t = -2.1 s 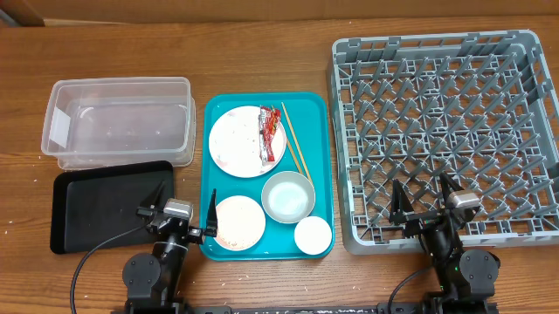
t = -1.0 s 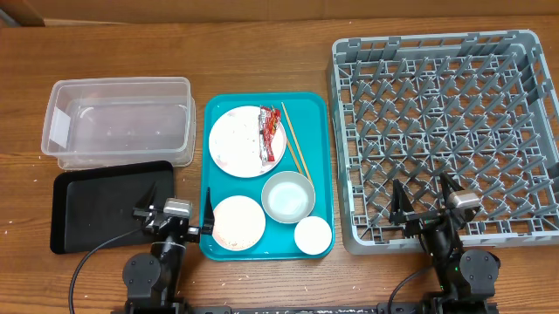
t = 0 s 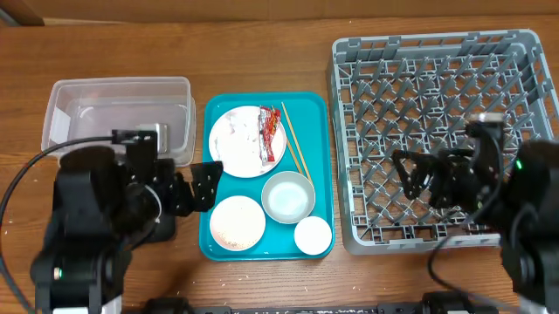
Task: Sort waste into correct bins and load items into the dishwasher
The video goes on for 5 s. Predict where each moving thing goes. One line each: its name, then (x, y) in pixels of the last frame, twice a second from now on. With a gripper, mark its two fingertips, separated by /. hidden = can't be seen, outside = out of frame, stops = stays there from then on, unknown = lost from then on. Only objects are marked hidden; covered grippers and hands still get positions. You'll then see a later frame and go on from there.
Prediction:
white cup: (313, 235) (309, 235) (304, 235) (304, 224) (312, 197) (303, 174) (295, 174) (317, 166) (388, 169) (403, 190) (403, 190)
robot's left gripper: (174, 163)/(219, 165) (270, 202)/(301, 215) (299, 218)/(300, 218) (289, 219)/(304, 225) (295, 221)/(295, 221) (277, 168)/(277, 168) (277, 169)/(277, 169) (269, 168)/(281, 172) (245, 174)/(273, 173) (237, 179)/(269, 178) (225, 198)/(256, 198)
robot's right gripper: (393, 155)/(436, 151) (377, 155)/(412, 153) (375, 150)/(409, 152) (374, 152)/(407, 155) (374, 157)/(405, 160) (314, 176)/(340, 149) (296, 192)/(306, 161) (320, 175)/(334, 156) (395, 168)/(424, 175) (386, 176)/(432, 188) (361, 135)/(401, 141)

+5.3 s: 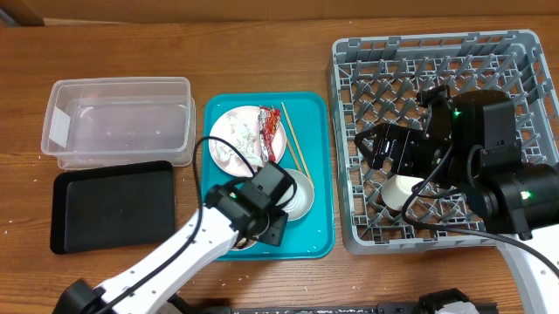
small pink bowl: (238, 222) (228, 225) (184, 213) (161, 189) (153, 183) (149, 179) (185, 188) (211, 198) (224, 208) (231, 214) (231, 214)
white rice: hidden (224, 230) (176, 222) (146, 224) (145, 220) (144, 216) (144, 211) stops
crumpled white napkin: (238, 138) (238, 138) (238, 138) (238, 138) (238, 138) (238, 138) (238, 138) (238, 138) (238, 138) (229, 137) (199, 135)
robot's left gripper: (253, 224)/(277, 230) (257, 240)/(257, 240) (200, 194)/(200, 194) (162, 175)/(162, 175) (149, 170)/(149, 170) (149, 169)/(149, 169) (186, 175)/(186, 175) (247, 209)/(247, 209) (218, 148)/(252, 143) (233, 149)/(238, 148) (182, 108)/(183, 108)

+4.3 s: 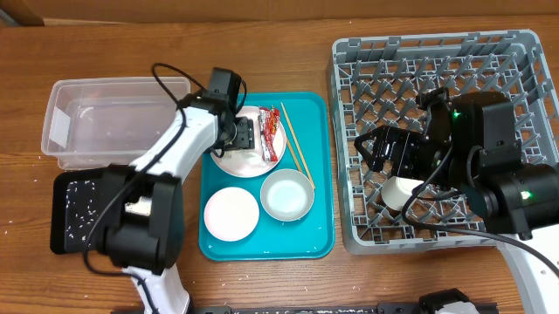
crumpled white napkin: (238, 138) (209, 136) (180, 133) (156, 132) (156, 132) (156, 132) (156, 132) hidden hidden (156, 132) (156, 132)
red wrapper: (269, 133) (269, 133) (269, 133) (269, 133) (275, 136) (260, 139) (216, 131) hidden hidden (163, 127) (163, 127)
robot's left gripper: (219, 144)/(248, 141) (222, 132)/(223, 132) (134, 129)/(168, 116) (241, 123)/(268, 125) (252, 138)/(271, 138) (262, 143)/(267, 143) (208, 113)/(208, 113) (148, 118)/(185, 107) (195, 135)/(233, 134) (167, 193)/(225, 189) (159, 142)/(215, 155)

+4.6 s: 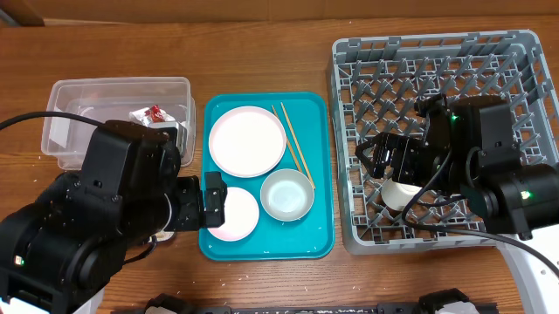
pale grey bowl: (287, 196) (287, 196) (287, 196) (287, 196) (287, 196) (287, 196) (290, 194) (425, 126) (499, 97) (480, 115) (466, 114)
robot's left gripper: (167, 193)/(225, 190) (164, 146)/(218, 160) (187, 180)/(232, 197) (191, 181)/(235, 199) stops
robot's right gripper: (358, 152)/(398, 159) (358, 152)/(398, 158) (358, 152)/(398, 159) (358, 152)/(398, 159) (316, 180)/(350, 176) (296, 186)/(311, 181) (317, 183)/(318, 183) (459, 103)/(460, 103) (519, 120)/(519, 120) (489, 126)/(490, 126) (469, 126)/(469, 126)

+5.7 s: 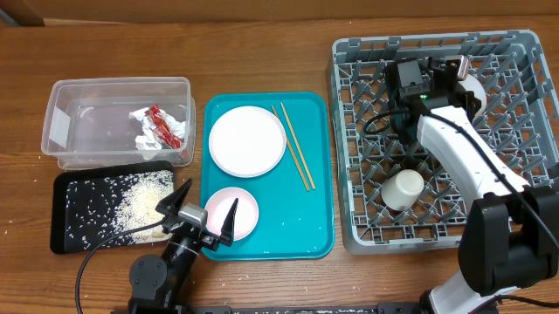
small pink bowl: (231, 214) (231, 214) (231, 214) (231, 214) (259, 201) (458, 97) (514, 91) (522, 114) (525, 116) (501, 119) (479, 132)
pale grey bowl: (466, 98) (447, 119) hidden (423, 136) stops
robot's right gripper: (480, 108)/(480, 108) (450, 142)/(455, 141) (356, 138)/(371, 140) (251, 212)/(267, 209) (280, 210)/(280, 210) (495, 102)/(495, 103) outside (535, 130)/(535, 130) (540, 124)/(540, 124) (512, 123)/(513, 123) (451, 136)/(462, 136)

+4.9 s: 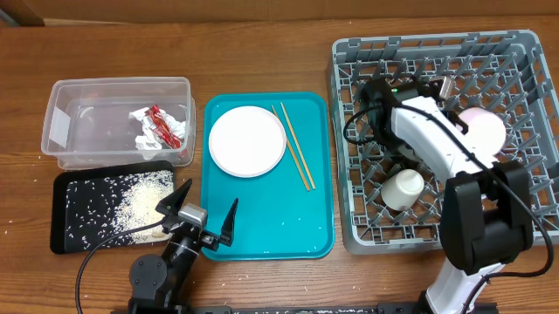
pale pink plate: (247, 141) (247, 141) (247, 141) (247, 141) (247, 141) (246, 144) (257, 144) (346, 81) (370, 75) (378, 83) (386, 91)
robot's right gripper: (457, 132)/(467, 132) (399, 125)/(406, 126) (468, 108)/(468, 108) (464, 121)/(464, 121) (334, 138)/(346, 139) (270, 160)/(288, 163) (278, 169)/(279, 169) (373, 103)/(374, 103) (453, 79)/(453, 79) (427, 100)/(428, 100) (325, 125)/(340, 124)

